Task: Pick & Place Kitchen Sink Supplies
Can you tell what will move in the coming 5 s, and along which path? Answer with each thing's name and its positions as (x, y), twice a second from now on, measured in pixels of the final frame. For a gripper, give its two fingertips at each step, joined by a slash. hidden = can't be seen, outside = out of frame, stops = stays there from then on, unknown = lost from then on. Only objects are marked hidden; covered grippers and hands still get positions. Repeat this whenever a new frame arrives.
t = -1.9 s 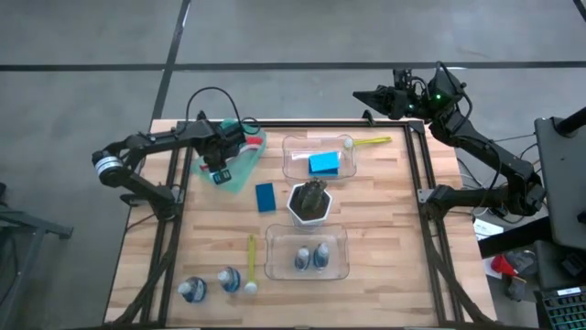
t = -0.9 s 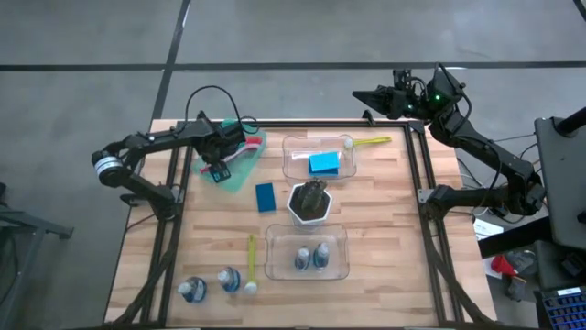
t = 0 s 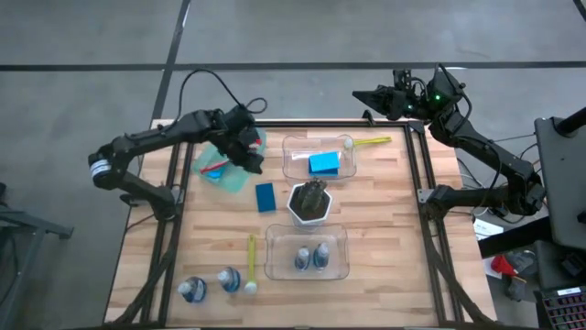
blue sponge: (266, 197) (266, 197) (266, 197) (266, 197) (265, 198) (264, 199) (264, 198) (262, 188) (261, 182) stops
robot's left gripper: (254, 168)/(260, 172) (264, 176)/(266, 183) (262, 177)/(263, 185) (262, 180)/(263, 188) (262, 183)/(263, 186) (260, 186)/(260, 186) (260, 184)/(260, 184) (257, 178)/(257, 178) (256, 174)/(256, 174) (259, 183)/(260, 190) (261, 187)/(262, 197)

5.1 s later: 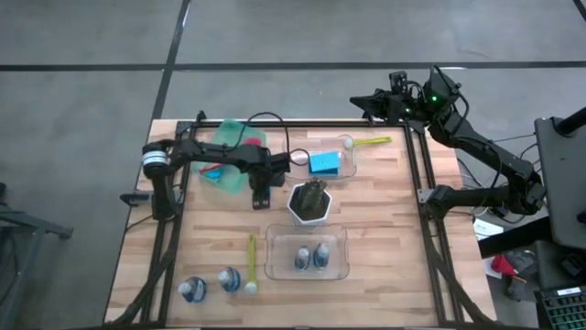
blue sponge: (261, 182) (262, 183) (262, 185) (259, 182) (257, 177) (271, 152) (284, 112) (295, 97) (303, 100) stops
robot's left gripper: (262, 187)/(262, 198) (261, 186)/(262, 193) (261, 196)/(261, 196) (257, 192)/(257, 192) (254, 181)/(254, 181) (265, 155)/(265, 155) (276, 111)/(276, 111) (274, 92)/(274, 92) (286, 97)/(286, 97) stops
robot's right gripper: (350, 100)/(349, 99) (350, 100)/(349, 100) (350, 100)/(349, 100) (350, 100)/(349, 100) (350, 101)/(349, 100) (350, 103)/(349, 101) (350, 113)/(347, 109) (341, 111)/(337, 108) (333, 102)/(328, 100) (326, 102)/(319, 99) (323, 103)/(315, 99)

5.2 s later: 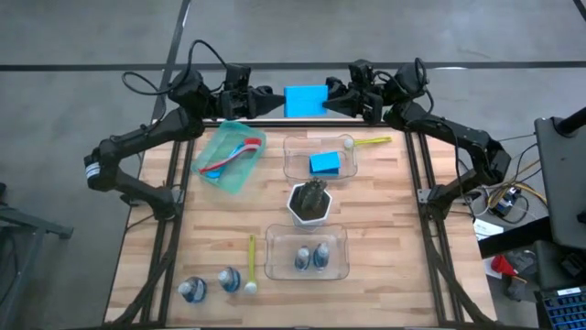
blue sponge: (306, 101) (306, 101) (306, 101) (312, 109) (320, 124) (318, 134) (320, 143) (322, 151) (324, 156) stops
robot's left gripper: (284, 97)/(284, 97) (284, 97)/(283, 97) (277, 103)/(271, 105) (267, 96)/(259, 102) (267, 88)/(261, 93) (270, 98)/(264, 105) (268, 107)/(261, 114) stops
robot's right gripper: (322, 103)/(316, 100) (319, 101)/(318, 101) (321, 103)/(321, 103) (320, 111)/(320, 112) (334, 125)/(334, 125) (326, 131)/(326, 132) (330, 145)/(330, 145) (328, 150)/(328, 150) (328, 152)/(328, 152) stops

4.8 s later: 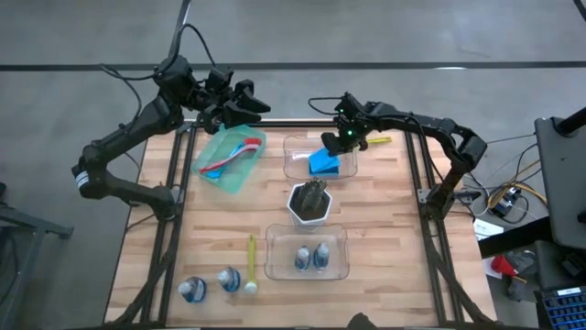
robot's left gripper: (267, 108)/(260, 115) (269, 111)/(262, 118) (269, 111)/(262, 117) (269, 111)/(262, 118) (269, 111)/(262, 118) (260, 139)/(253, 145) (241, 173)/(243, 176) (236, 200)/(246, 202) (248, 223)/(259, 224) (242, 242)/(253, 245) (245, 252)/(257, 254)
robot's right gripper: (328, 156)/(329, 156) (329, 155)/(330, 155) (332, 158)/(337, 159) (330, 150)/(335, 150) (329, 138)/(334, 138) (322, 112)/(327, 111) (319, 85)/(322, 82) (325, 85)/(328, 80) (331, 97)/(333, 92) stops

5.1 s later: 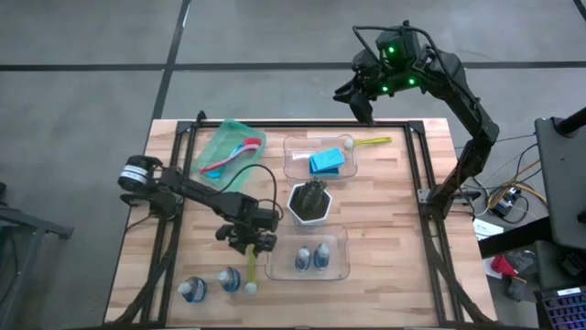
yellow-green dish brush: (251, 266) (251, 266) (251, 266) (251, 266) (251, 266) (251, 266) (250, 266) (249, 266) (247, 264) (239, 245) (229, 216)
robot's left gripper: (245, 254)/(256, 256) (244, 251)/(255, 254) (237, 246)/(248, 250) (239, 243)/(246, 251) (238, 243)/(235, 254) (247, 244)/(237, 252) (251, 249)/(241, 256) (254, 255)/(244, 261) (245, 254)/(242, 256) (240, 234)/(236, 237) (228, 206)/(226, 210)
robot's right gripper: (333, 99)/(335, 95) (333, 98)/(334, 95) (333, 99)/(335, 95) (334, 98)/(334, 95) (333, 98)/(335, 95) (331, 101)/(333, 99) (328, 107)/(330, 106) stops

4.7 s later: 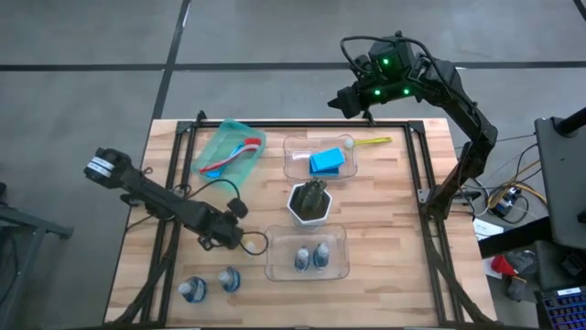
yellow-green dish brush: (234, 234) (225, 205) (220, 172) (220, 152) (223, 147) (230, 155) stops
robot's left gripper: (235, 223)/(232, 226) (223, 195)/(222, 199) (220, 171)/(222, 175) (218, 147)/(220, 149) (223, 147)/(226, 150) (225, 158)/(227, 160) (225, 156)/(228, 159) (222, 149)/(228, 157) (217, 162)/(225, 166) (216, 182)/(222, 184) (218, 222)/(229, 223)
robot's right gripper: (328, 106)/(330, 105) (329, 105)/(330, 104) (324, 96)/(325, 95) (320, 89)/(322, 88) (320, 87)/(321, 86) (319, 88)/(320, 86) (316, 90)/(318, 89) (314, 85)/(316, 84) (313, 87)/(315, 86) (310, 95)/(312, 94) (311, 118)/(312, 117)

